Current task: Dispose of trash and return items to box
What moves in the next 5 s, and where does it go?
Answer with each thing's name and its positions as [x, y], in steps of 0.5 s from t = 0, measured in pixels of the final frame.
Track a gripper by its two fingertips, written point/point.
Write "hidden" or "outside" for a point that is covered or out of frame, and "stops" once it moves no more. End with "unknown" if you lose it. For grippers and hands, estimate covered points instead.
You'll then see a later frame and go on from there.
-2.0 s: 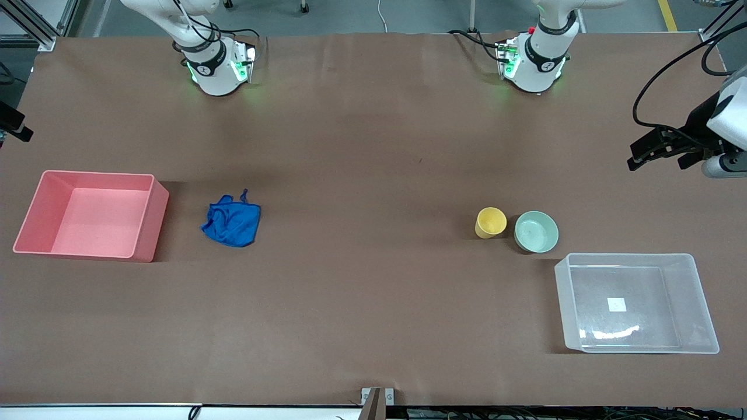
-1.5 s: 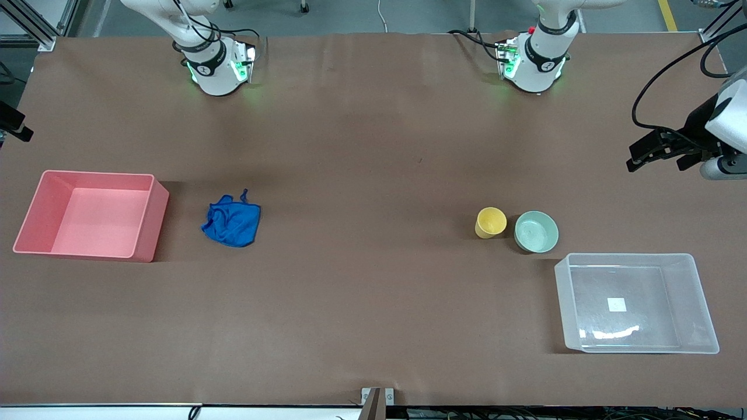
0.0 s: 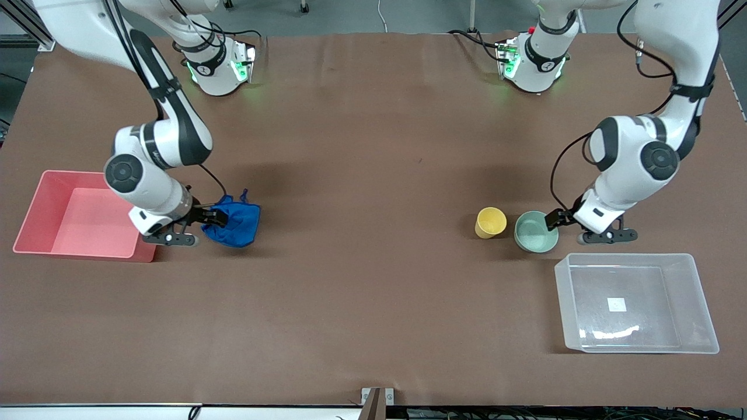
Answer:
blue cloth: [231, 220] [232, 222] [235, 223] [222, 219] [168, 207] [80, 198] [97, 207] [118, 213] stops
green bowl: [536, 231] [536, 231] [535, 238] [559, 241] [597, 262] [621, 291] [619, 304] [613, 306] stops
robot's left gripper: [549, 229]/[580, 227] [542, 236]/[561, 235] [551, 240]/[552, 240] [574, 240]/[575, 241] [627, 272]/[628, 272] [644, 298]/[645, 298] [639, 309]/[641, 310] [632, 312]/[644, 313] [626, 293]/[664, 298] [549, 232]/[581, 237] [498, 222]/[526, 226]
robot's right gripper: [191, 223]/[222, 224] [209, 224]/[236, 225] [219, 227]/[229, 227] [216, 224]/[219, 224] [143, 201]/[147, 201] [34, 193]/[38, 192] [83, 214]/[87, 214] [97, 219]/[115, 217] [26, 188]/[64, 190] outside/[32, 145] outside/[31, 141]

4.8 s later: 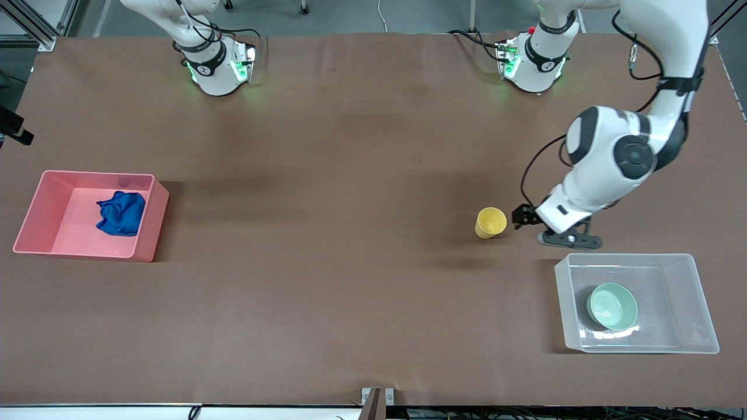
yellow cup: [490, 223] [490, 223] [490, 223] [495, 234] [551, 254] [609, 278] [632, 291] [622, 294] stops
robot's left gripper: [516, 226]/[547, 230] [489, 218]/[515, 222] [489, 229]/[502, 230] [503, 238]/[504, 238] [560, 259]/[562, 259] [636, 291]/[637, 291] [644, 296]/[645, 296] [632, 297]/[633, 298] [632, 304]/[642, 305] [663, 289]/[707, 295] [638, 209]/[688, 215]

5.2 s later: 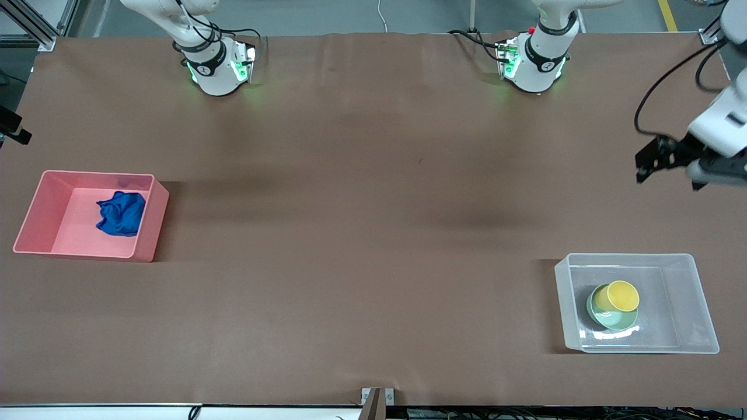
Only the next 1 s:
robot's left gripper: [640, 179]/[691, 186] [677, 132]/[734, 138] [662, 139]/[715, 142]

